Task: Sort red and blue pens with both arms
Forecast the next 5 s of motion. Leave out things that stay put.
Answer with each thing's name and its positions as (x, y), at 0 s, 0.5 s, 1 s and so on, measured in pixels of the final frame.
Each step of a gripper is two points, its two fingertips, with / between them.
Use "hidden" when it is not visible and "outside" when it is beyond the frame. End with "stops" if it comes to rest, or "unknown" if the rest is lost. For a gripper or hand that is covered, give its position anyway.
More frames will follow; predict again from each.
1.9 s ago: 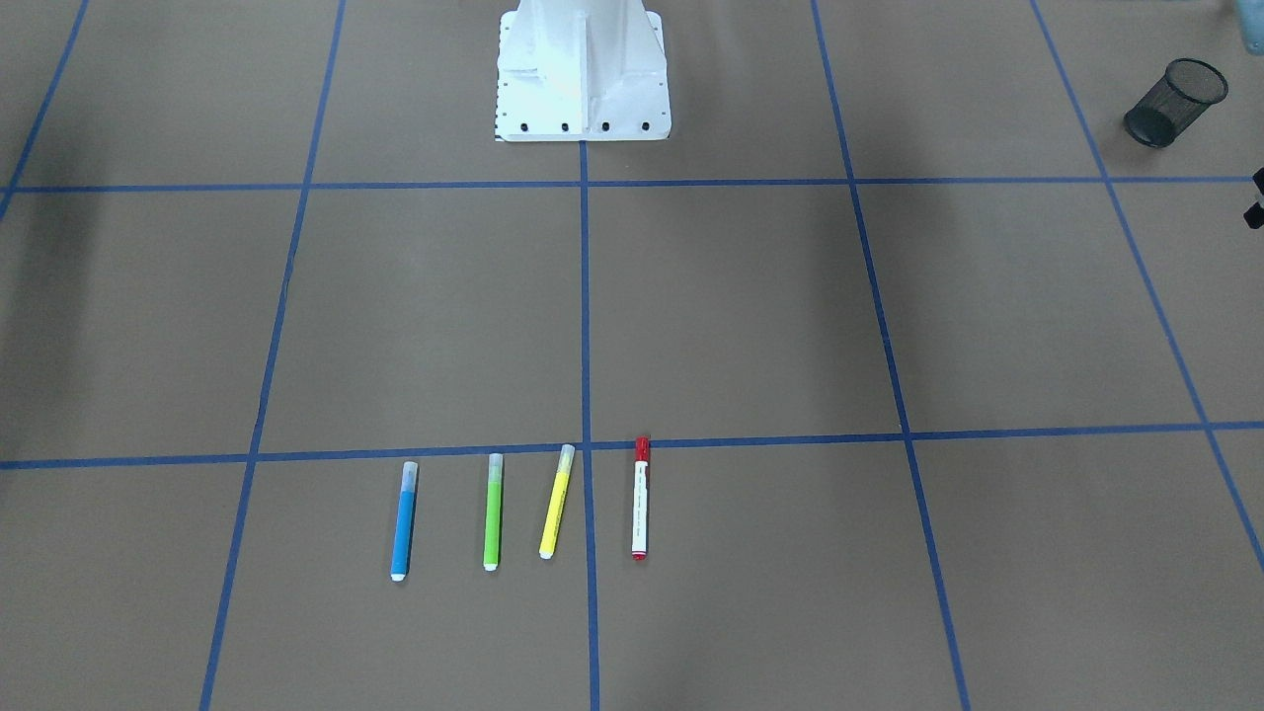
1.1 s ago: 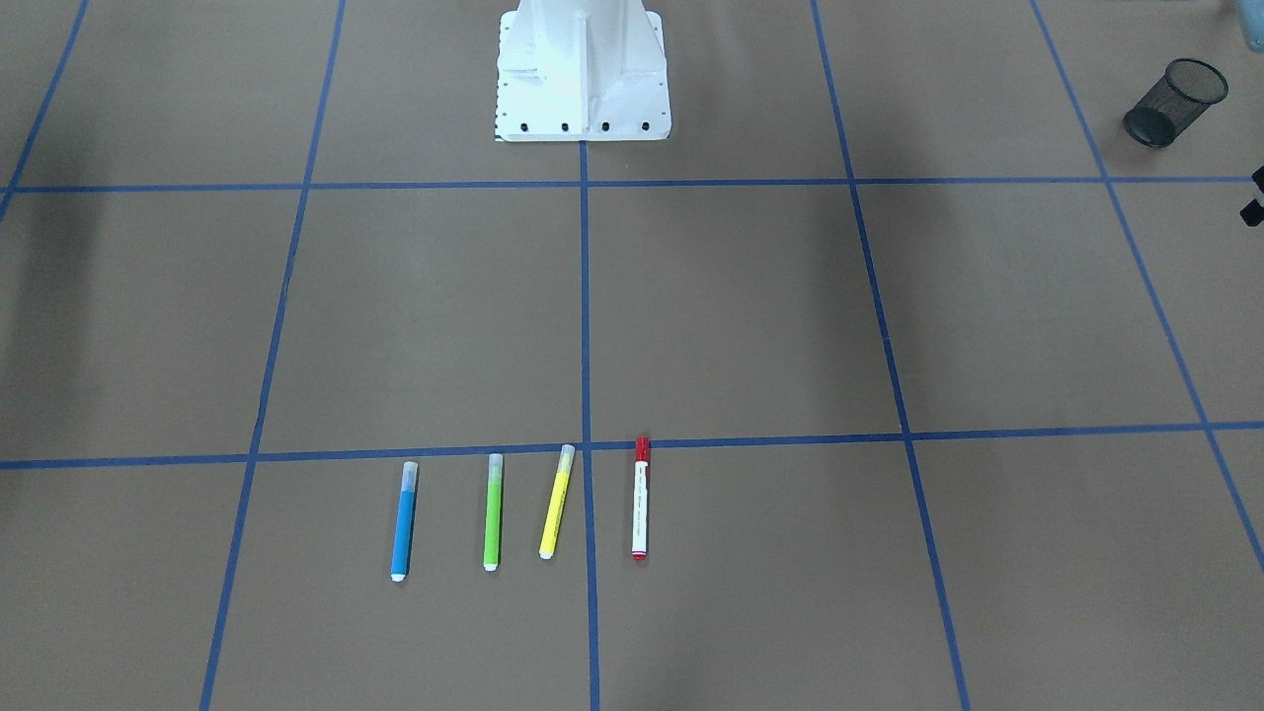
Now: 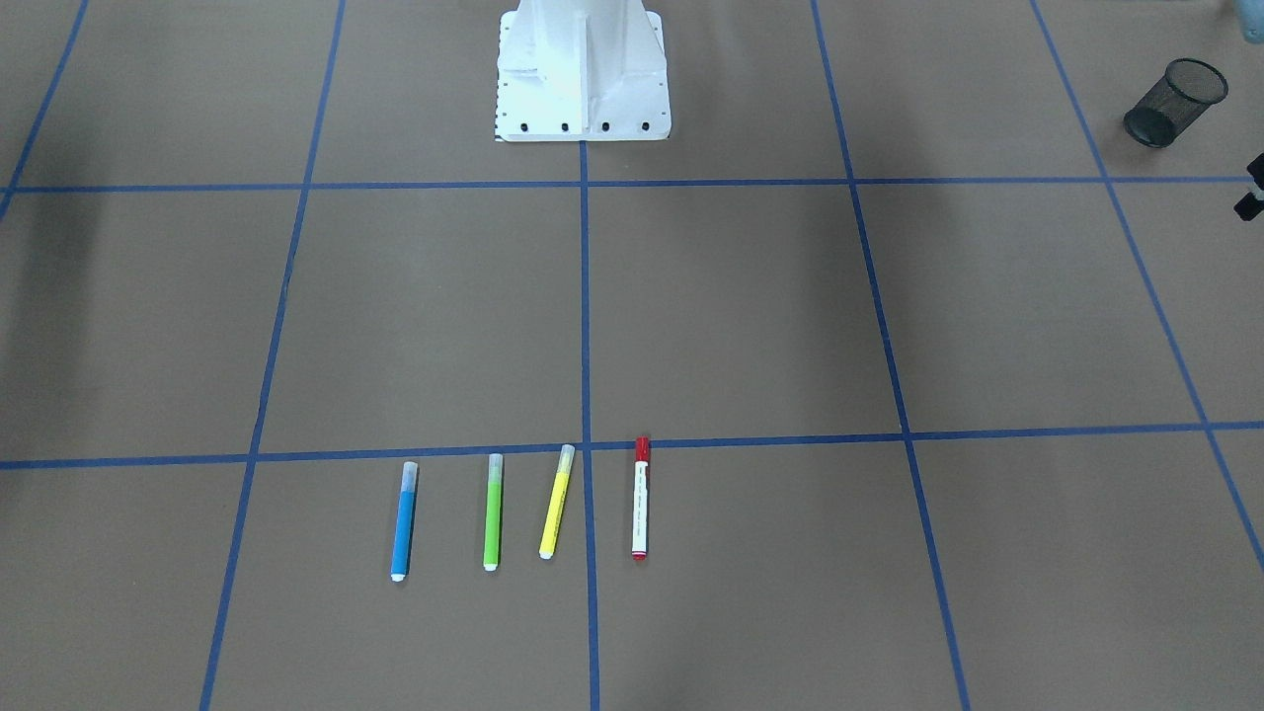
right gripper: (1240, 215)/(1262, 219) (1213, 224)/(1262, 228) (1175, 236)/(1246, 241) (1030, 291)/(1102, 298) (886, 345)/(958, 355) (767, 399)/(842, 410) (691, 441)/(769, 448) (629, 452)/(702, 458) (615, 452)/(680, 458) (621, 452)/(667, 455) (626, 452)/(658, 454)

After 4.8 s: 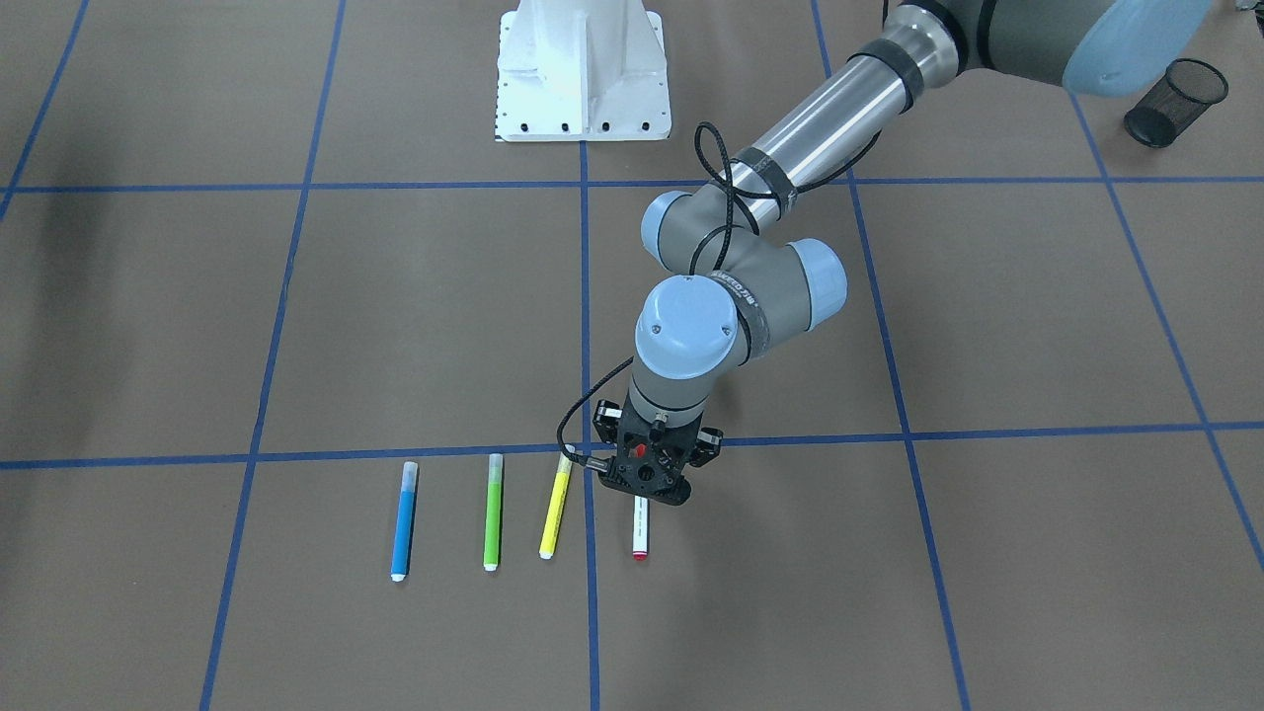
red and white marker: (640, 498) (637, 498) (635, 498) (749, 491) (956, 479) hidden hidden hidden hidden hidden hidden
right gripper: (624, 452)/(660, 454) (628, 452)/(656, 454) (632, 452)/(653, 454) (741, 442)/(758, 443) (933, 424)/(951, 422) outside outside outside outside outside outside

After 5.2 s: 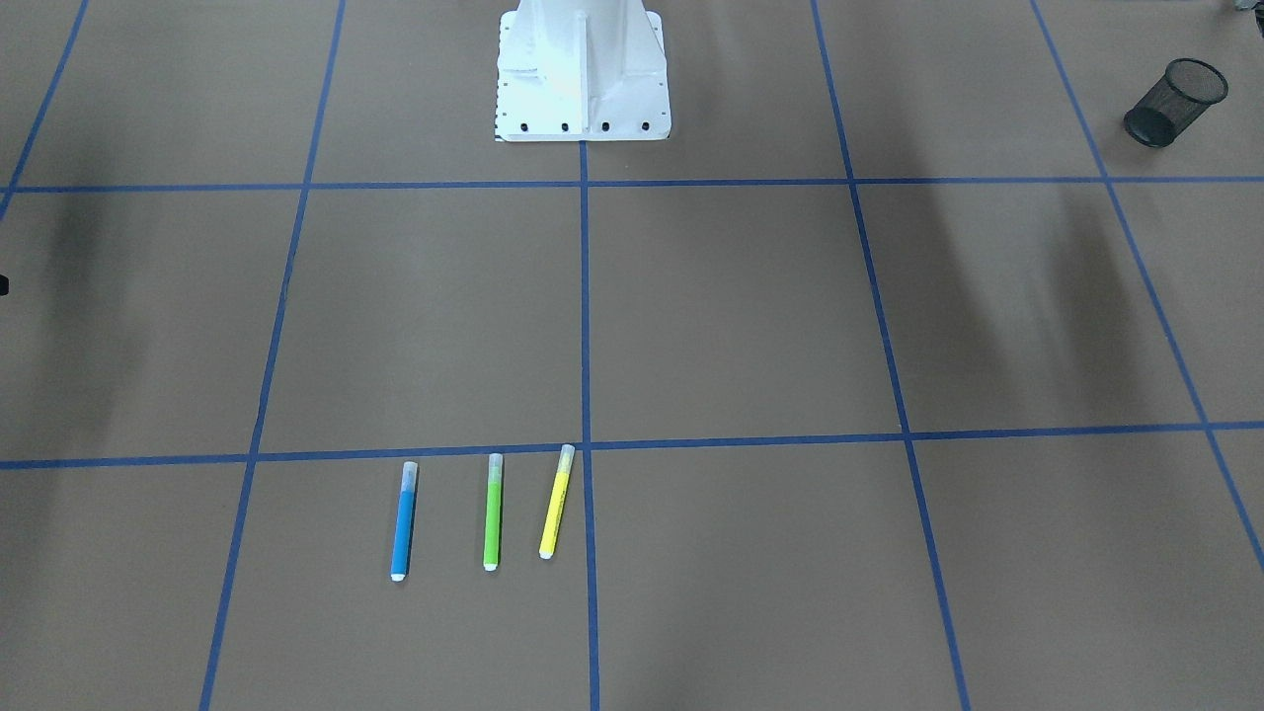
red and white marker: hidden hidden (1228, 40) (1221, 49) (1215, 58) (1198, 78) (1183, 97) stops
left gripper: (6, 288)/(0, 275) (15, 290)/(5, 270) (24, 292)/(10, 267) (26, 292)/(13, 266) (29, 292)/(15, 265) (32, 296)/(19, 268) (60, 314)/(48, 287) (144, 363)/(139, 335) (229, 412)/(230, 384) (294, 440)/(309, 420) (346, 454)/(380, 447)
right gripper: outside outside (1230, 9)/(1240, 7) (1223, 20)/(1232, 16) (1217, 32)/(1225, 25) (1219, 53)/(1233, 32) (1225, 71)/(1244, 38) outside outside outside outside

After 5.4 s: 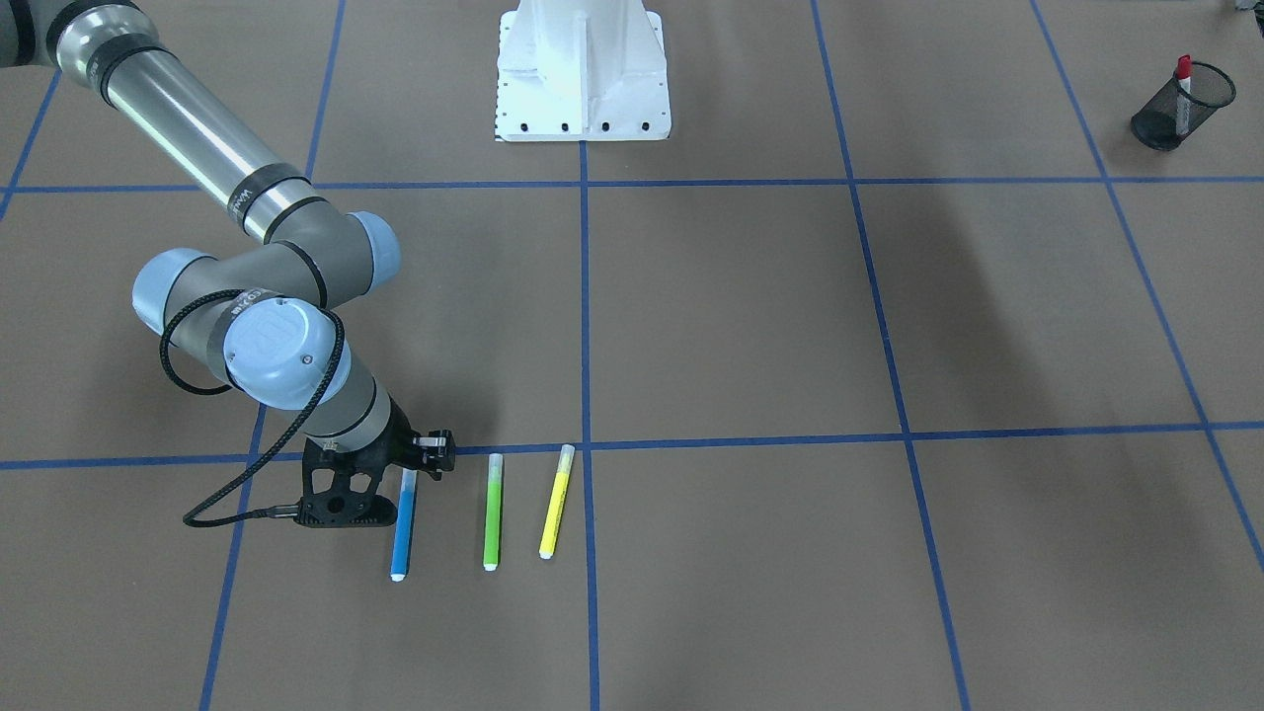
blue pen: (403, 521) (404, 521) (406, 521) (387, 522) (303, 518) (166, 490) (69, 470) hidden hidden hidden hidden
left gripper: (391, 466)/(442, 470) (397, 468)/(435, 471) (403, 469)/(428, 472) (388, 471)/(404, 473) (311, 468)/(326, 470) (181, 438)/(196, 440) (89, 417)/(103, 419) outside outside outside outside

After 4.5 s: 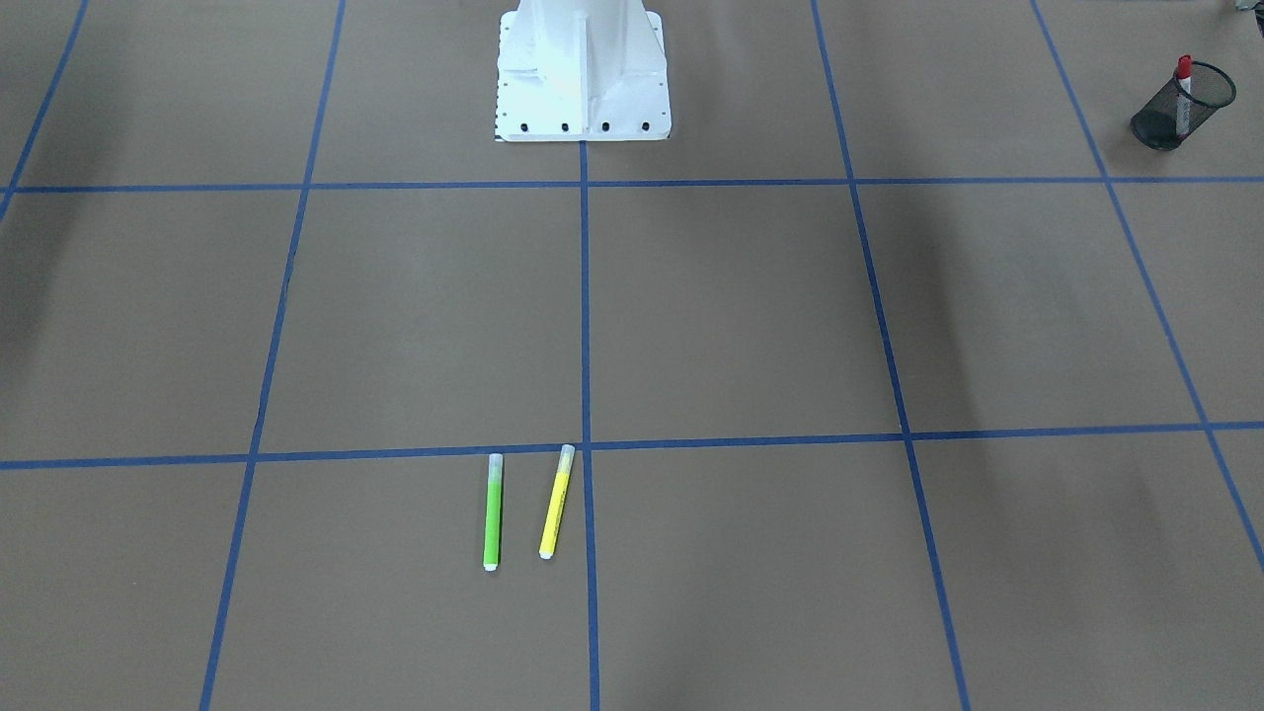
right gripper: outside outside outside (1250, 286)/(1262, 289) (1249, 282)/(1262, 286) (1247, 279)/(1262, 283) (1246, 271)/(1262, 275) (1244, 254)/(1262, 258) (1243, 239)/(1262, 243) (1249, 239)/(1262, 243) (1256, 239)/(1262, 243)

